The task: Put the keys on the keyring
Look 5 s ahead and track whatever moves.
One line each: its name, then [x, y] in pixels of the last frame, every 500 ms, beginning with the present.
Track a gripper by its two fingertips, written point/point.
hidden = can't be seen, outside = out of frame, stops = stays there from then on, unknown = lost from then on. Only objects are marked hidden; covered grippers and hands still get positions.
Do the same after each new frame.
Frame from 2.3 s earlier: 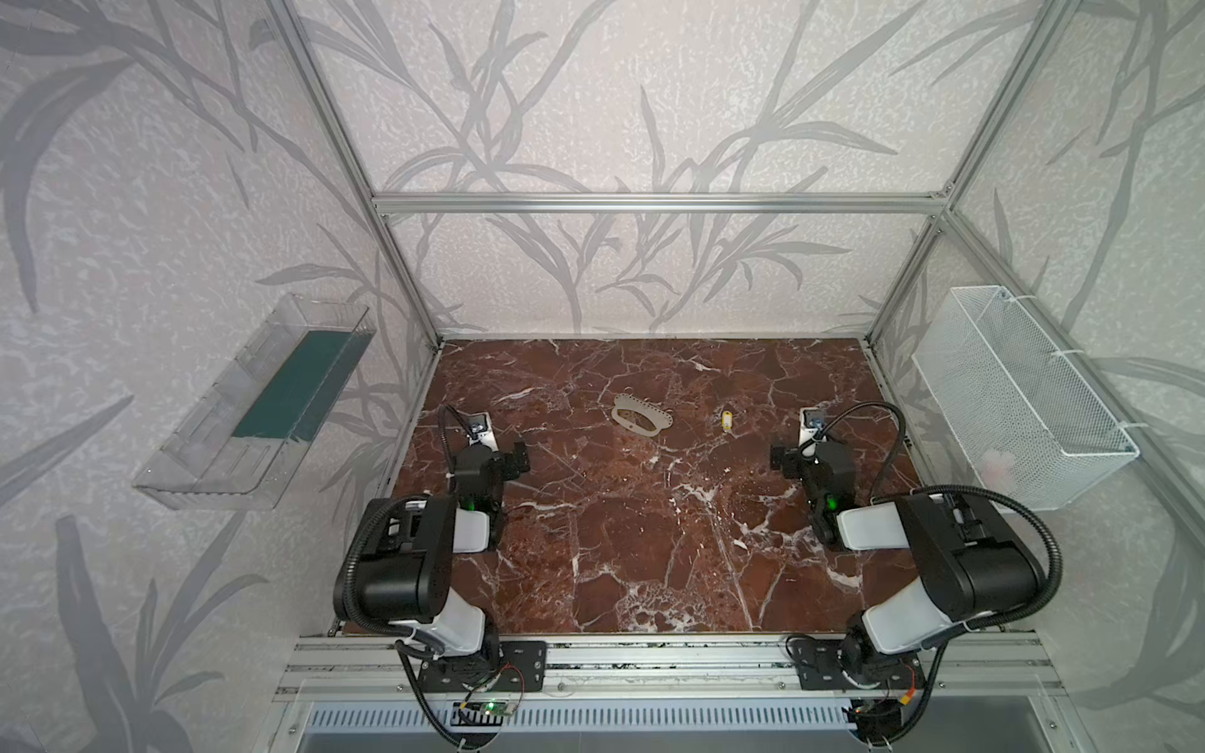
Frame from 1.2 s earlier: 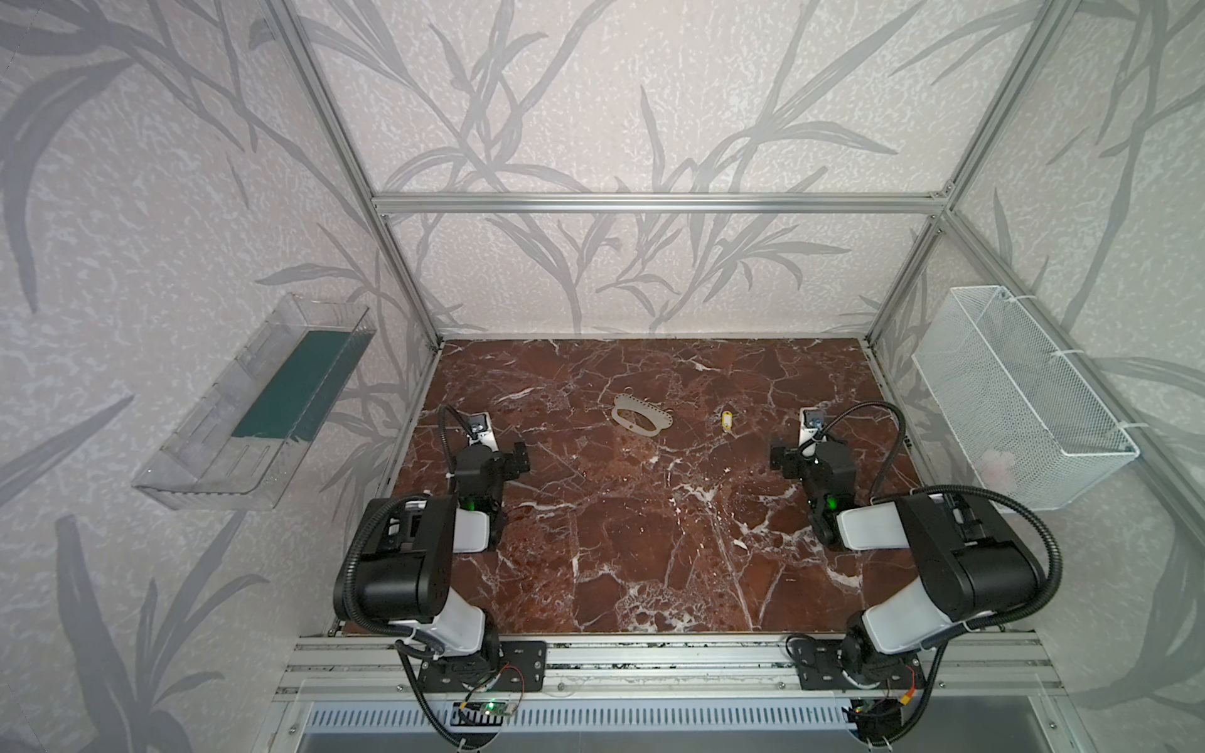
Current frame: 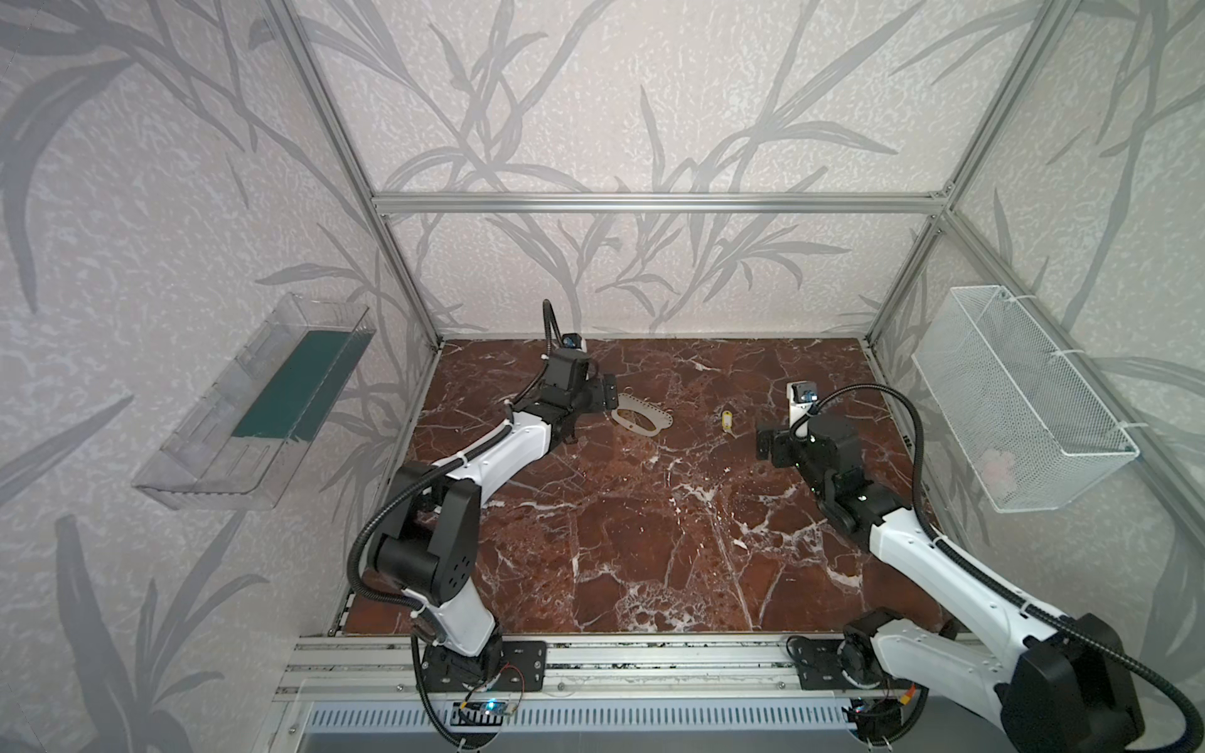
metal keyring plate: [640, 414] [640, 414] [640, 414] [640, 414] [640, 414] [642, 416] [643, 416] [646, 418] [651, 419] [661, 410] [674, 413]
left gripper: [616, 388]/[614, 407] [636, 393]/[631, 410] [641, 393]/[633, 408] [640, 393]/[630, 405] [638, 395]/[627, 403] [636, 397]/[629, 403] [638, 398]/[631, 403] [638, 398]/[634, 403] [642, 391]/[640, 398] [661, 374]/[659, 380] [675, 386]/[674, 390]
right gripper: [759, 437]/[761, 456] [753, 441]/[755, 463] [753, 444]/[755, 466] [753, 444]/[755, 467] [753, 444]/[755, 467] [753, 444]/[755, 467] [753, 444]/[755, 467] [749, 441]/[753, 464] [740, 433]/[745, 454] [723, 415]/[724, 427] [709, 403]/[709, 415]

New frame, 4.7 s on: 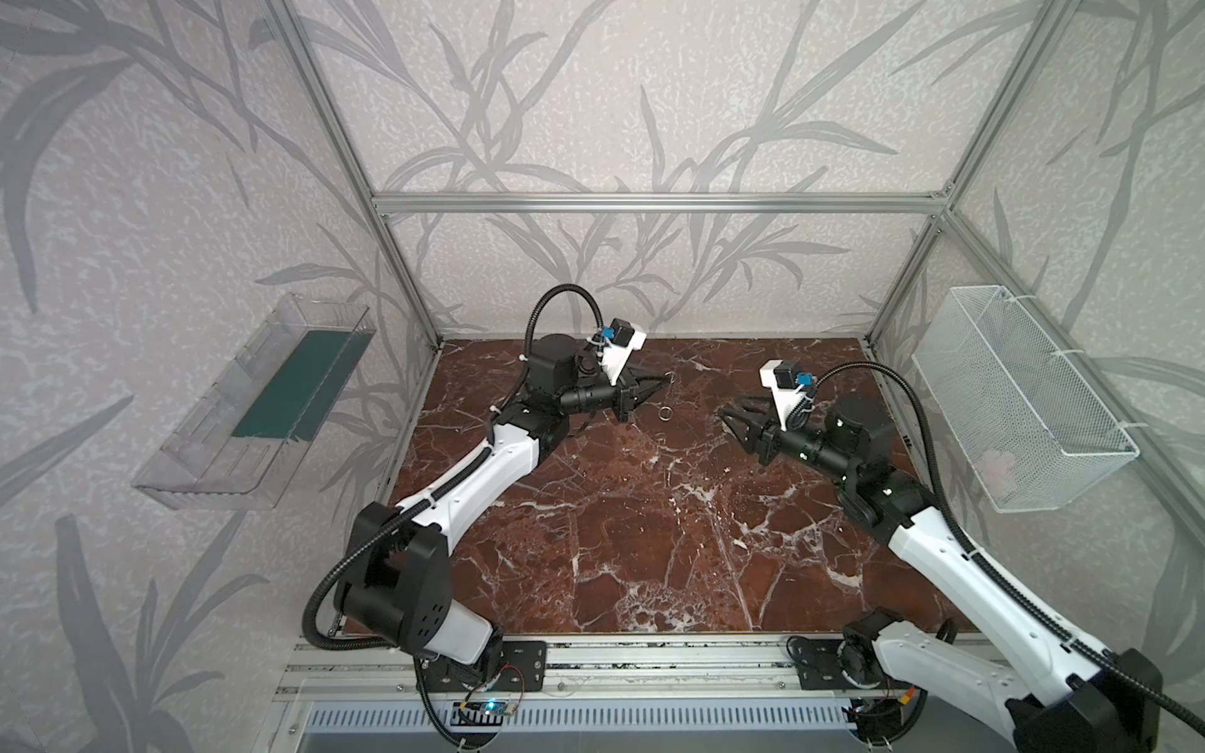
metal keyring plate: [666, 409] [680, 416] [687, 422] [688, 424] [689, 424] [689, 425] [688, 433] [686, 445] [683, 457] [685, 462] [686, 467]
left gripper: [670, 378]/[668, 382] [680, 393]/[680, 397] [685, 399]/[685, 403] [688, 401]/[688, 405] [689, 403]/[689, 408] [690, 403]/[690, 415] [688, 408]/[688, 422] [684, 417]/[684, 429] [680, 425]/[680, 437] [683, 434]/[682, 443] [686, 442]/[685, 449]
right gripper: [717, 407]/[719, 416] [702, 399]/[700, 414] [697, 403]/[695, 414] [695, 401]/[693, 410] [695, 403]/[693, 410] [695, 401]/[694, 408] [695, 411]/[695, 417] [695, 428]/[695, 433] [695, 444]/[695, 450] stops

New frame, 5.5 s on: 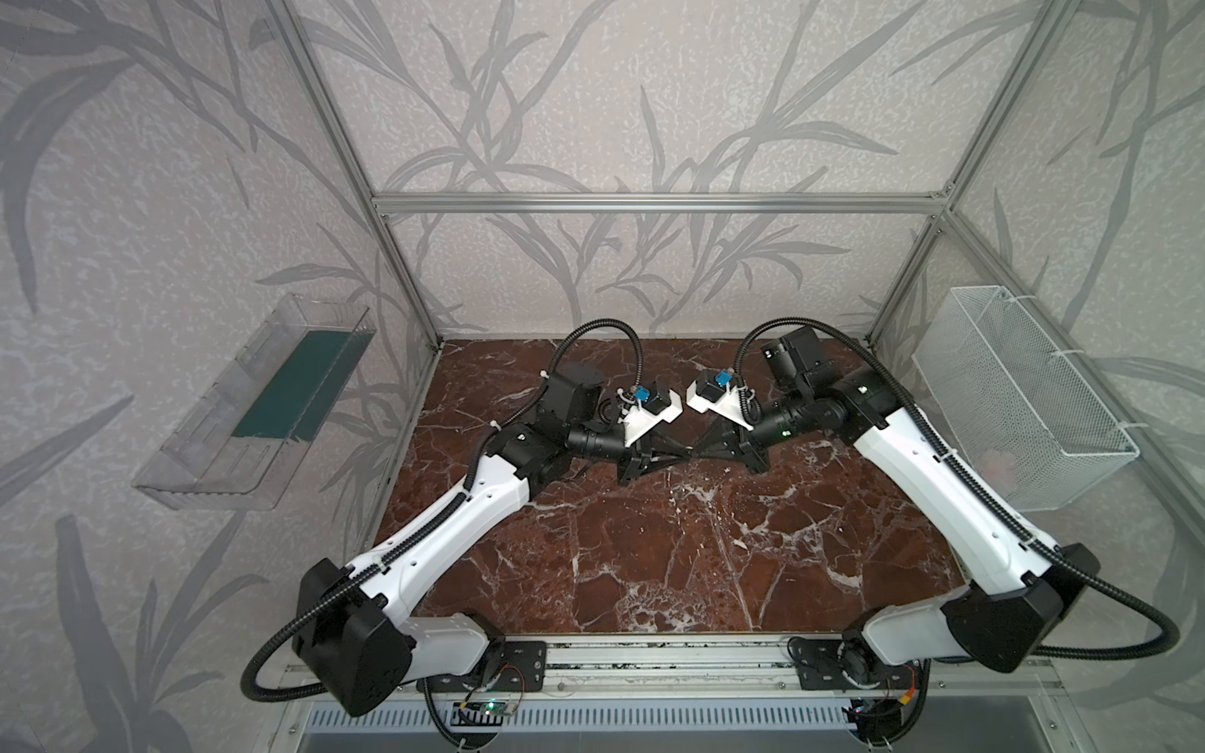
metal keyring plate: [687, 473] [687, 471] [686, 454] [689, 449] [693, 448] [697, 446] [699, 456] [685, 465] [693, 474] stops
left gripper: [689, 450]/[687, 456] [689, 447]/[687, 452] [686, 428]/[684, 432] [688, 423]/[687, 427] [691, 422]/[691, 426] [695, 422]/[695, 425] [699, 437]/[697, 442] [678, 439]/[676, 444] [687, 448]/[685, 456] stops
right gripper: [691, 448]/[693, 454] [691, 446]/[693, 452] [706, 428]/[702, 449] [707, 422]/[703, 441] [704, 420]/[702, 432] [700, 418]/[700, 424] [700, 427]/[700, 433] [695, 442]/[695, 448] stops

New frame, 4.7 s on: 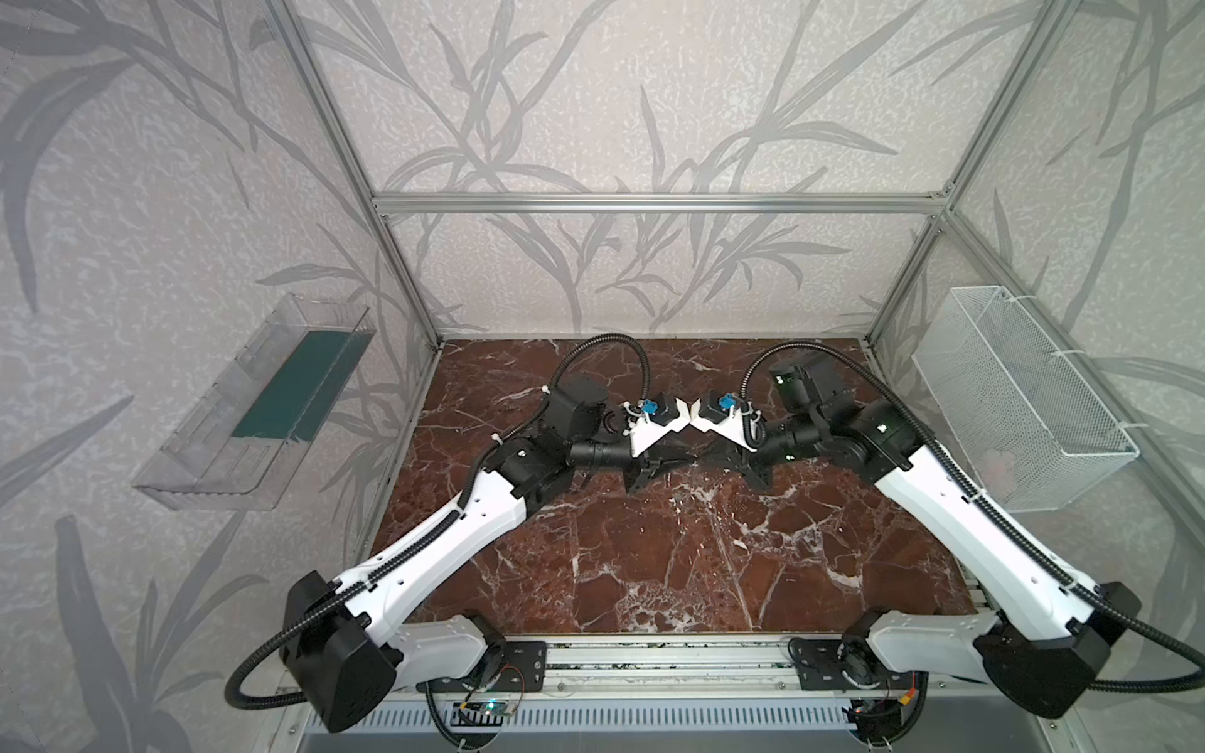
metal keyring plate: [691, 478] [691, 480] [695, 480] [697, 481] [699, 481] [700, 482] [708, 476] [716, 470] stops
right gripper: [695, 452]/[697, 457] [695, 452]/[697, 457] [699, 454]/[700, 461] [700, 455]/[702, 462] [702, 456]/[703, 462] [704, 457]/[704, 463] [706, 451]/[708, 457] [709, 444]/[711, 452] [712, 442]/[716, 450] [718, 445]/[723, 454] [724, 448]/[729, 457]

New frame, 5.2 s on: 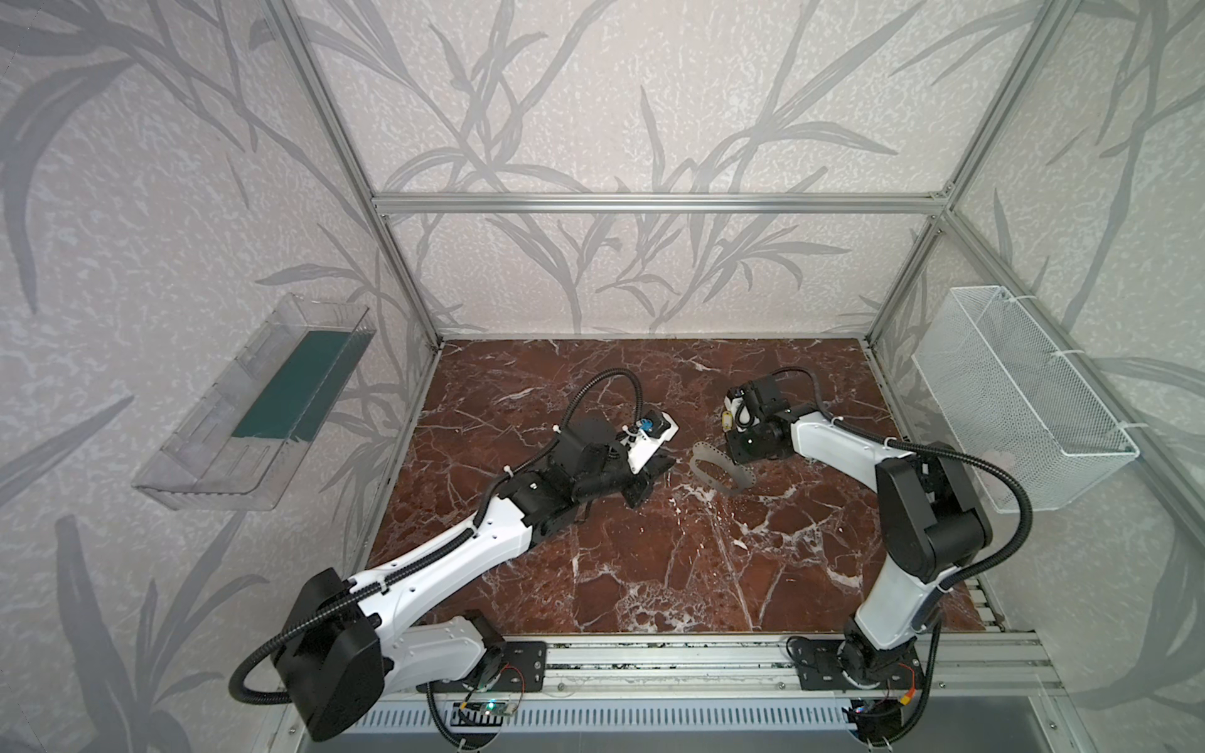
metal keyring plate: [723, 467] [717, 468] [710, 469] [703, 470] [698, 471] [693, 472] [690, 473] [687, 475] [683, 474] [679, 469] [672, 472]
right gripper: [727, 450]/[732, 459] [719, 446]/[724, 454] [713, 443]/[716, 450] [707, 441]/[709, 447] [699, 441]/[701, 446] [691, 442]/[693, 446] [688, 442]/[689, 447] [688, 442]/[688, 448] [686, 442]/[686, 449] [695, 442]/[694, 457] [703, 441]/[703, 458]

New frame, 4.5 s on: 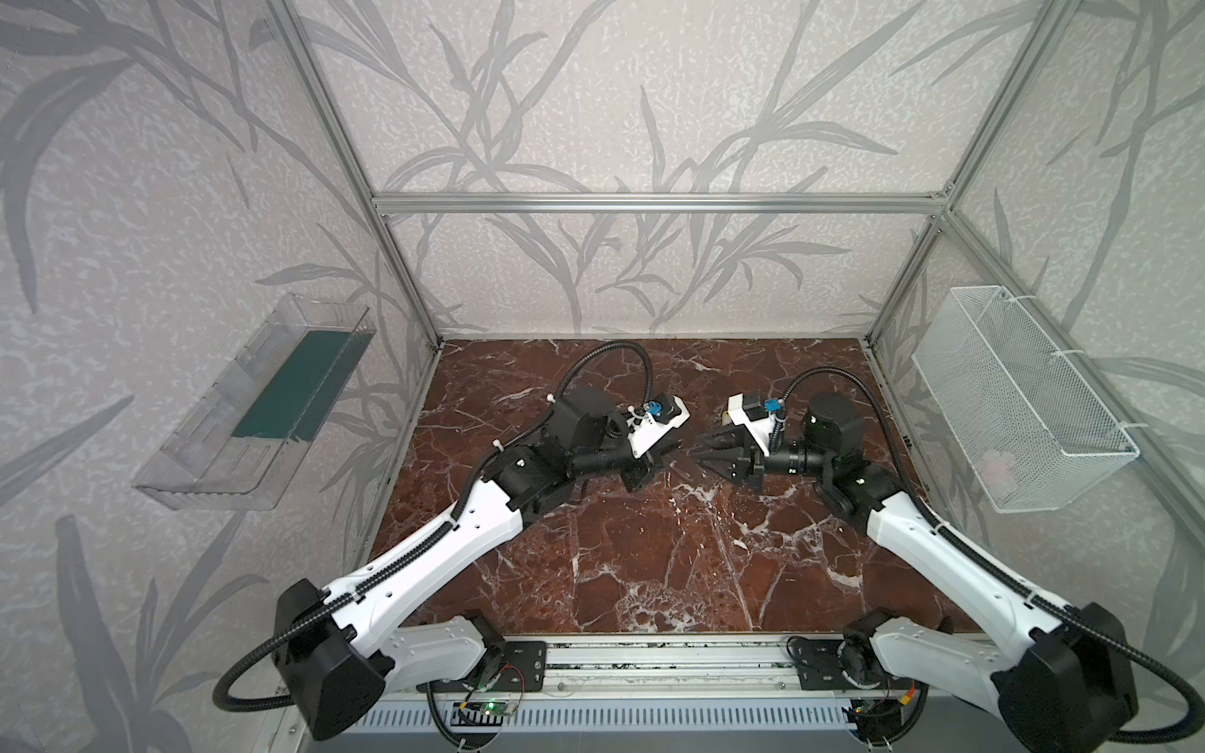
left gripper: [682, 441]/[680, 448] [670, 465]/[665, 471] [670, 457]/[665, 462] [670, 451]/[665, 456] stops
right gripper: [695, 442]/[693, 457] [704, 441]/[704, 457] [692, 451]/[689, 473] [682, 460]/[678, 479] [677, 461]/[676, 472] [676, 459]/[676, 468] [676, 457]/[676, 465] stops

